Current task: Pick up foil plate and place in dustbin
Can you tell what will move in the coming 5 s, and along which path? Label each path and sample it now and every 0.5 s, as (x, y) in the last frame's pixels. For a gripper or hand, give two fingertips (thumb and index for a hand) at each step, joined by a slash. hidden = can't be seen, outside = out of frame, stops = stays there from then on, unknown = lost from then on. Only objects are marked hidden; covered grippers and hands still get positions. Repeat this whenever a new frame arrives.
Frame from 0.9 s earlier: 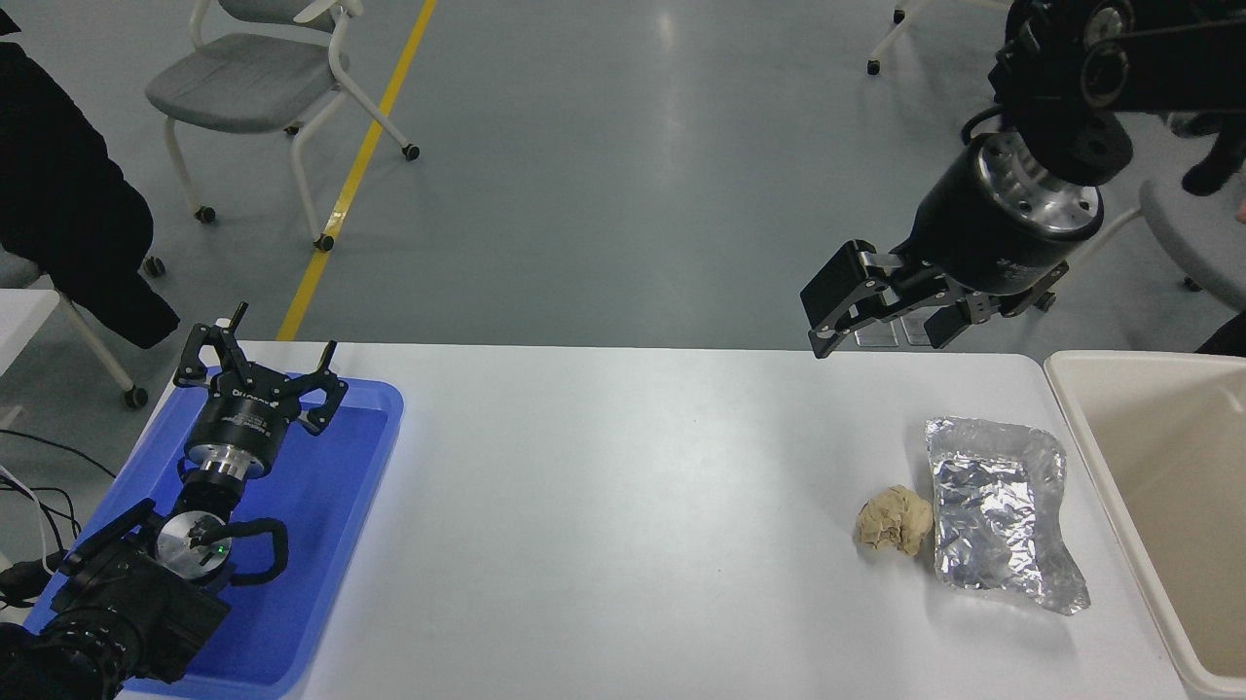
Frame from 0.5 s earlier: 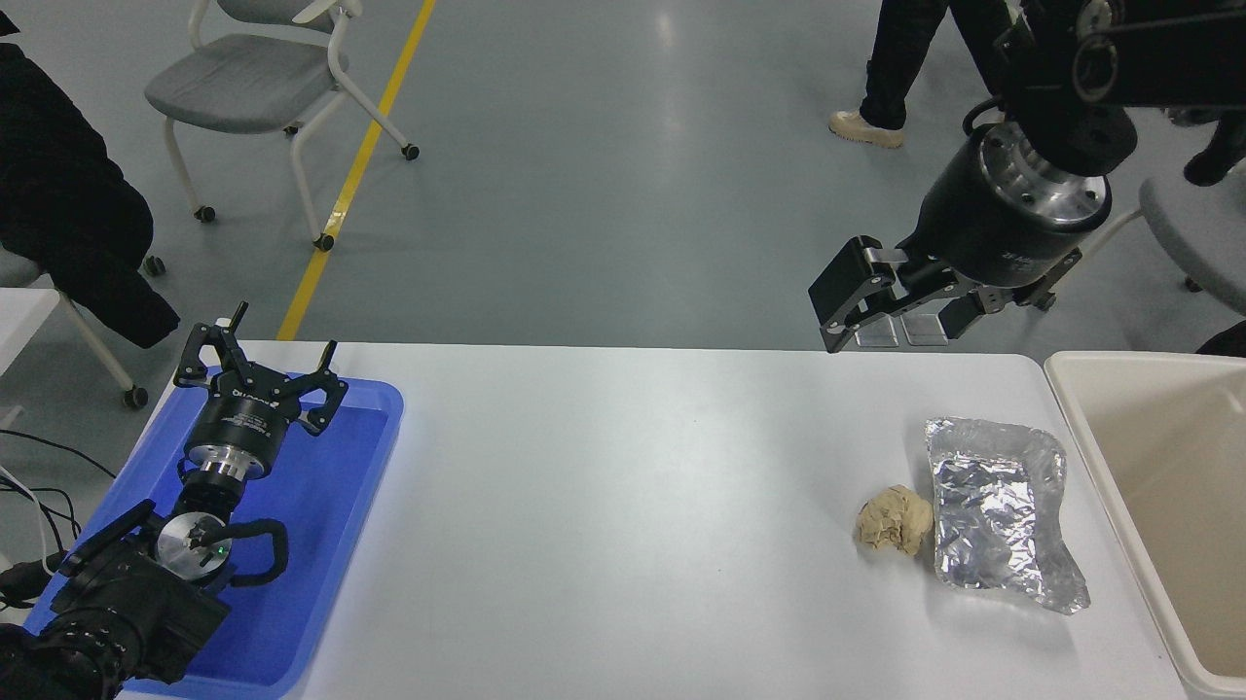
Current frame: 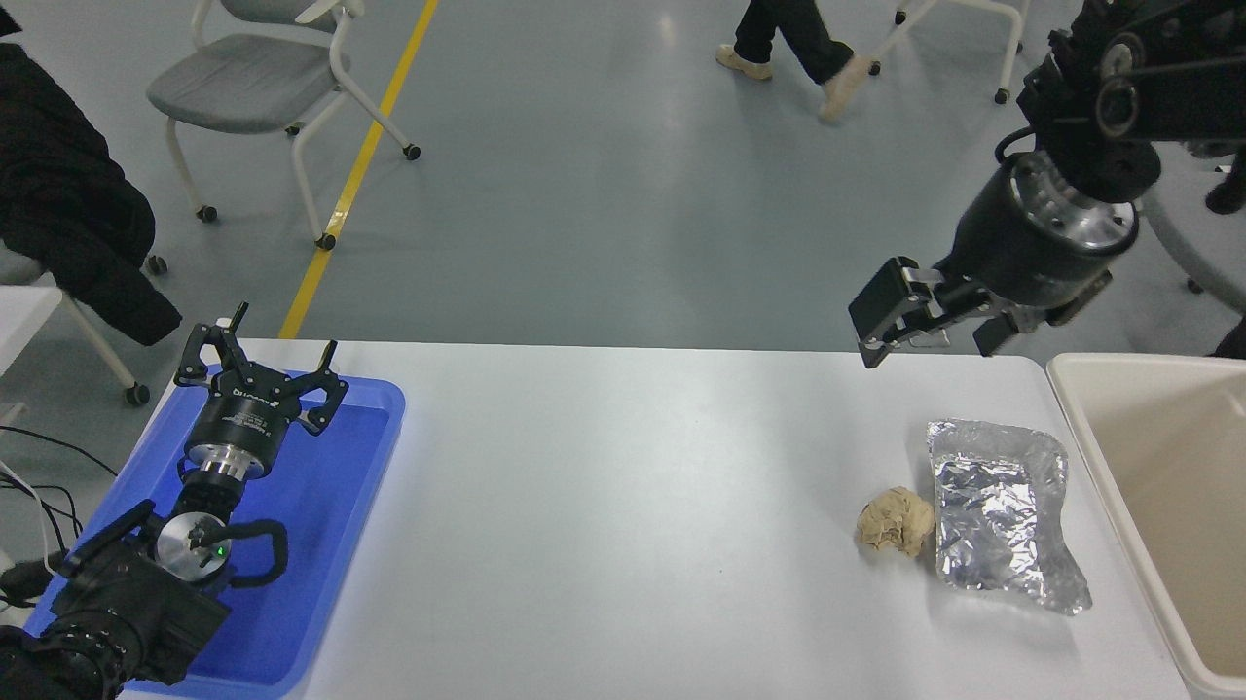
crumpled foil plate: (1001, 513) (1001, 513) (1001, 513) (1001, 513) (1001, 513) (999, 492) (1046, 436) (1083, 348) (1120, 314) (1211, 328) (1244, 394)
human hand: outside outside outside outside outside outside outside outside outside (1186, 214)/(1168, 204) (1198, 240)/(1187, 229)
robot's right gripper: (880, 352)/(987, 343) (992, 415)/(1084, 411) (1014, 494)/(1097, 493) (1023, 509)/(1096, 508) (1040, 517)/(1040, 517) (1041, 497)/(1041, 497) (1102, 431)/(1102, 431) (1150, 326)/(1150, 326) (1201, 277)/(1201, 277) outside outside

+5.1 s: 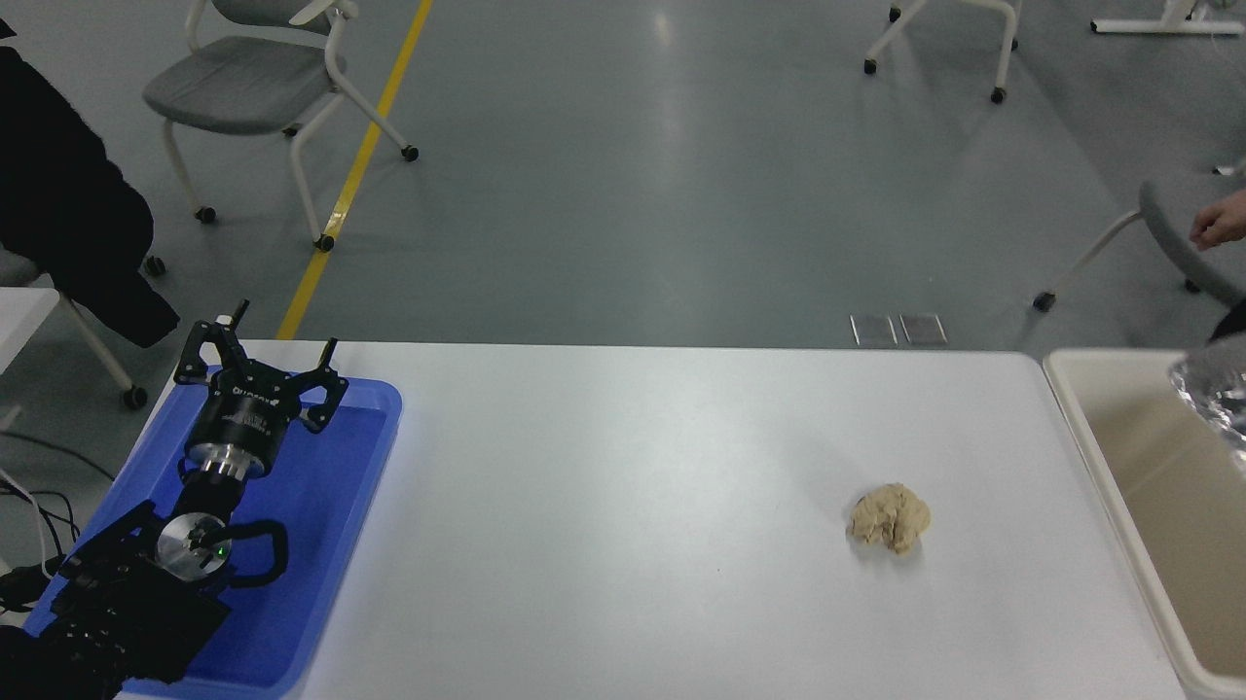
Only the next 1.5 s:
crumpled foil plate: (1244, 408) (1204, 458) (1168, 519) hidden
robot's right gripper: outside outside (1226, 464)/outside (1153, 383)/outside

